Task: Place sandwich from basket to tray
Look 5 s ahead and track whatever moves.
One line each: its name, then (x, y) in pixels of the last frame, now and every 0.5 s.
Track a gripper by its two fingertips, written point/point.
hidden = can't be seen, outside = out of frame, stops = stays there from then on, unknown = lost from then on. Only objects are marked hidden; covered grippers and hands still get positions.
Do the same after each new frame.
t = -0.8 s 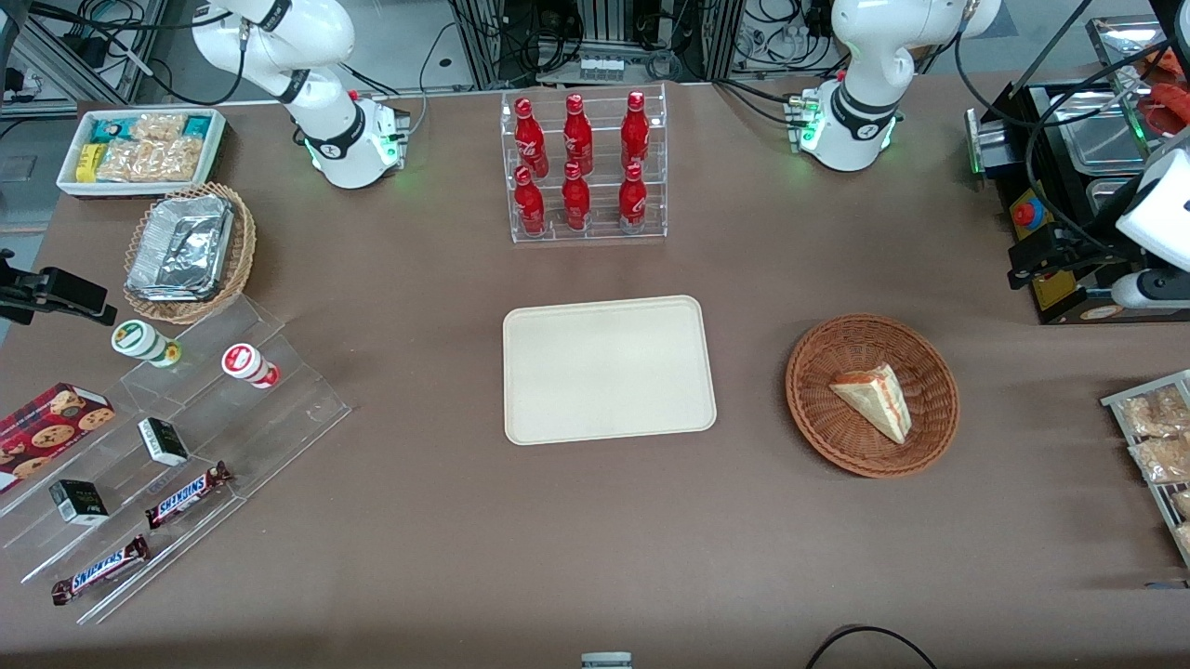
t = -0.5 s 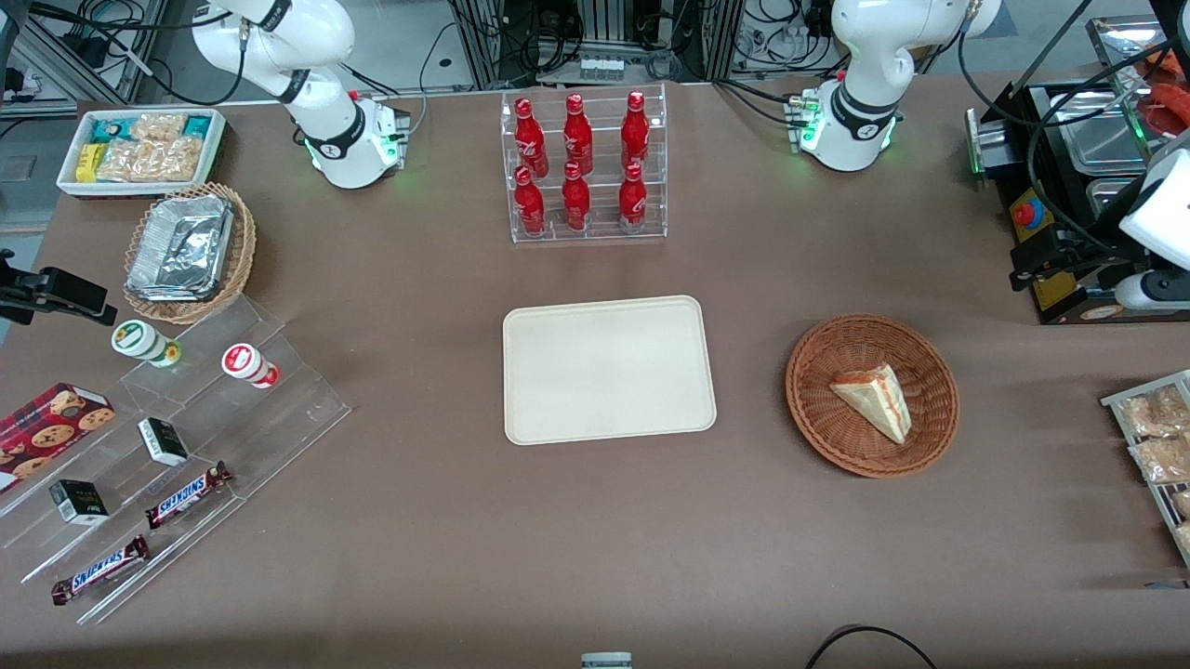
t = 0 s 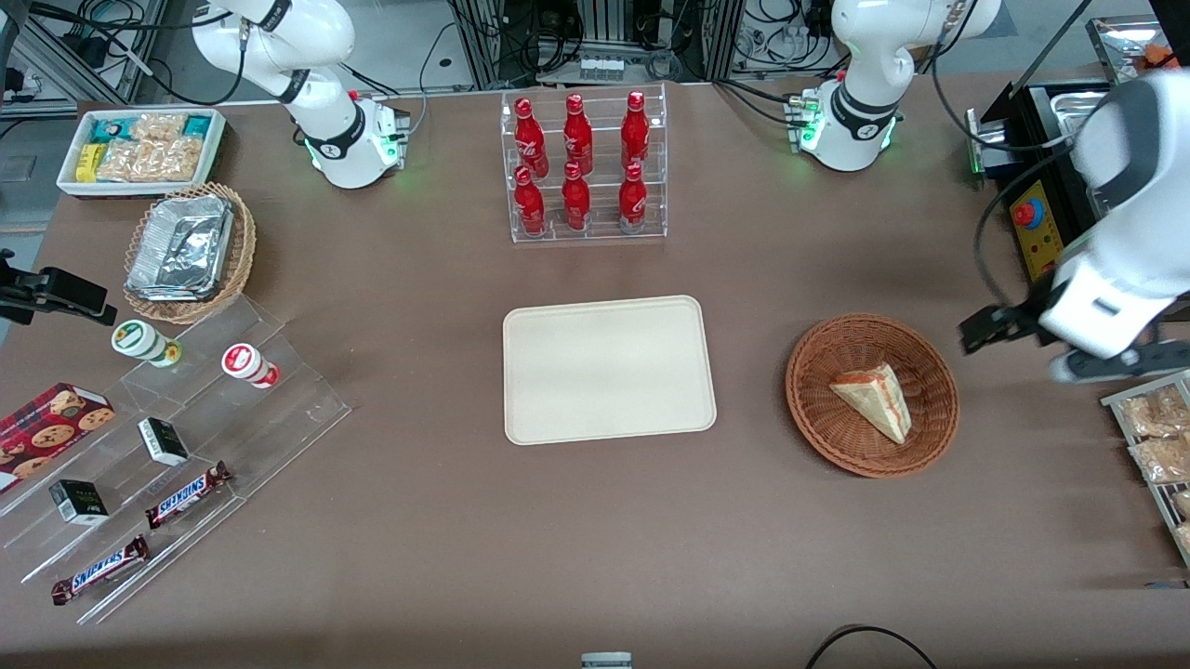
triangular sandwich: (878, 400) (878, 400) (878, 400) (878, 403) (897, 397) (840, 382) (713, 375) (619, 376) (599, 380) stops
gripper: (966, 349)/(1033, 340) (897, 384)/(936, 352) (863, 383)/(894, 351) (863, 390)/(881, 370) (887, 385)/(892, 380) (852, 355)/(860, 350) (690, 330)/(699, 328) (610, 333)/(618, 333) (598, 349)/(606, 348) (589, 350)/(597, 349) (581, 347)/(603, 344)

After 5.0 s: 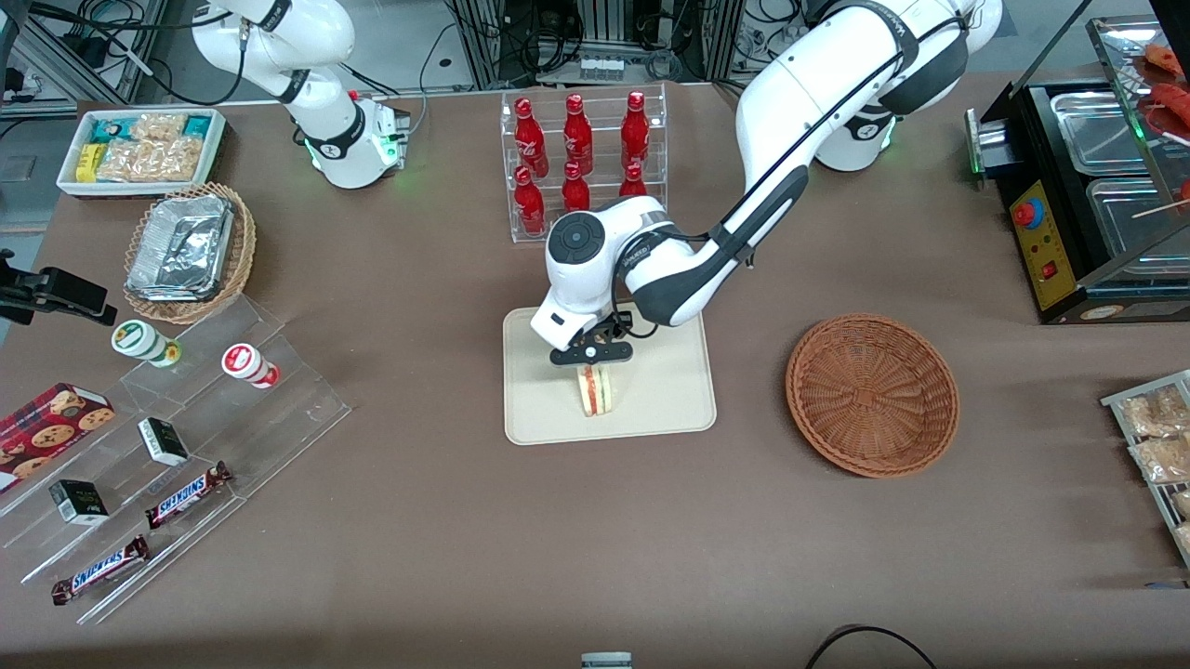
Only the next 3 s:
gripper: (580, 347)/(603, 344) (559, 341)/(614, 330) (696, 325)/(757, 297) (870, 298)/(942, 275) (1022, 271)/(1104, 263) (1060, 282)/(1144, 278) (1062, 250)/(1145, 250)

